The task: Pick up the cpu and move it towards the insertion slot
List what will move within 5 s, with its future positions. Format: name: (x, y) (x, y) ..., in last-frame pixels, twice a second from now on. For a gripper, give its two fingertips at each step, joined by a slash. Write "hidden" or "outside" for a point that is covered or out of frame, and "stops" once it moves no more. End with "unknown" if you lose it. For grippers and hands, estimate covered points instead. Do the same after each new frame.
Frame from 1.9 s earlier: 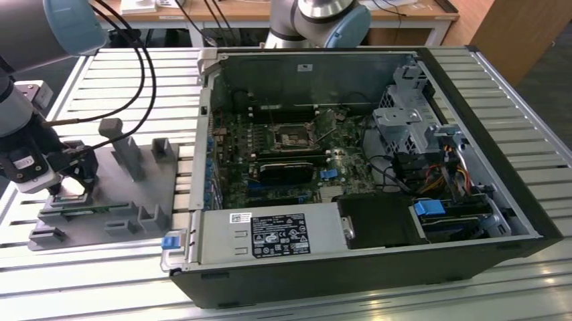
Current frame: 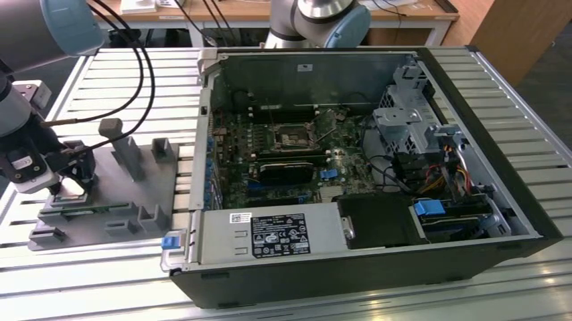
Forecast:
square silver CPU: (71, 198) (70, 196) (68, 195) (67, 194) (65, 192) (63, 191) (62, 190) (61, 189) (60, 188) stops
gripper: (86, 188)/(59, 190) (86, 187)/(59, 190) (85, 186)/(57, 188) (83, 184)/(56, 186) (82, 183)/(55, 185) (80, 181)/(53, 184) (79, 180)/(52, 182) (79, 179)/(51, 181) stops

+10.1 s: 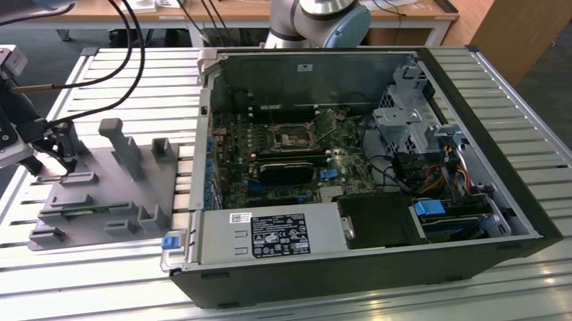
square silver CPU: (49, 177) (48, 177) (47, 176) (47, 174) (46, 174) (46, 173) (45, 172) (44, 171) (43, 169) stops
gripper: (70, 168)/(40, 170) (69, 167)/(40, 169) (68, 166)/(39, 168) (67, 165)/(38, 167) (67, 164)/(37, 166) (66, 163)/(36, 165) (65, 162)/(35, 164) (65, 161)/(34, 163) (64, 160)/(33, 162) stops

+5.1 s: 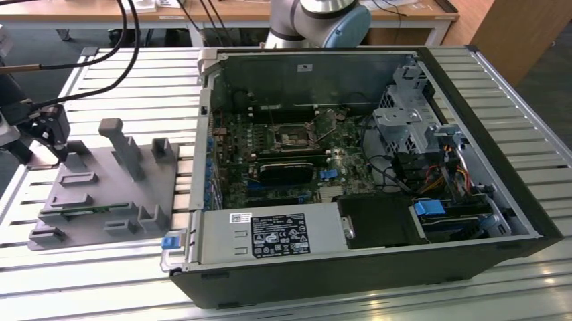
square silver CPU: (40, 166) (39, 164) (38, 162) (36, 159) (34, 157) (31, 154) (30, 152) (28, 150) (26, 148) (24, 146) (22, 143)
gripper: (61, 156)/(30, 159) (59, 154)/(28, 156) (57, 152)/(26, 154) (55, 149)/(23, 151) (53, 147)/(21, 149) (51, 145)/(19, 147) (49, 142)/(17, 144) (48, 140)/(15, 142) (46, 138)/(13, 140) (45, 136)/(11, 138) (43, 133)/(9, 135)

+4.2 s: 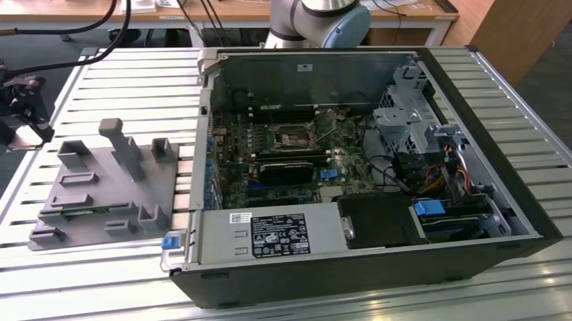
square silver CPU: (25, 147) (23, 145) (21, 142) (19, 140) (17, 138) (15, 135) (13, 132) (11, 129) (8, 126) (5, 122) (3, 118)
gripper: (46, 137)/(12, 139) (44, 135)/(11, 137) (43, 132)/(9, 135) (41, 130)/(7, 132) (39, 127)/(5, 129) (37, 125)/(3, 127) (35, 122)/(0, 124) (33, 119)/outside (30, 116)/outside (27, 112)/outside (24, 108)/outside

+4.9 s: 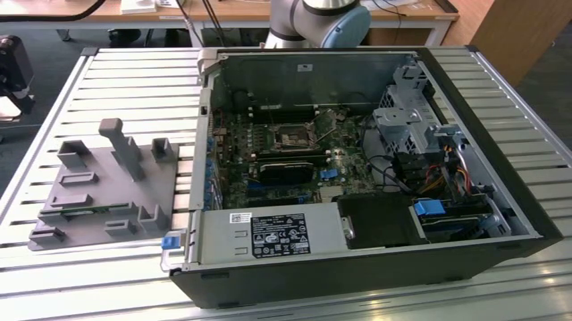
square silver CPU: (3, 119) (2, 116) (2, 113) (1, 111) (2, 109) (8, 108) (13, 108) (19, 107) (26, 107) (32, 106) (38, 106)
gripper: (25, 109)/outside (22, 105)/outside (20, 101)/outside (17, 98)/outside (21, 97)/outside (28, 97)/outside (35, 96)/outside (42, 96)/(4, 98) (48, 96)/(11, 98) (55, 96)/(18, 98) (63, 96)/(26, 97)

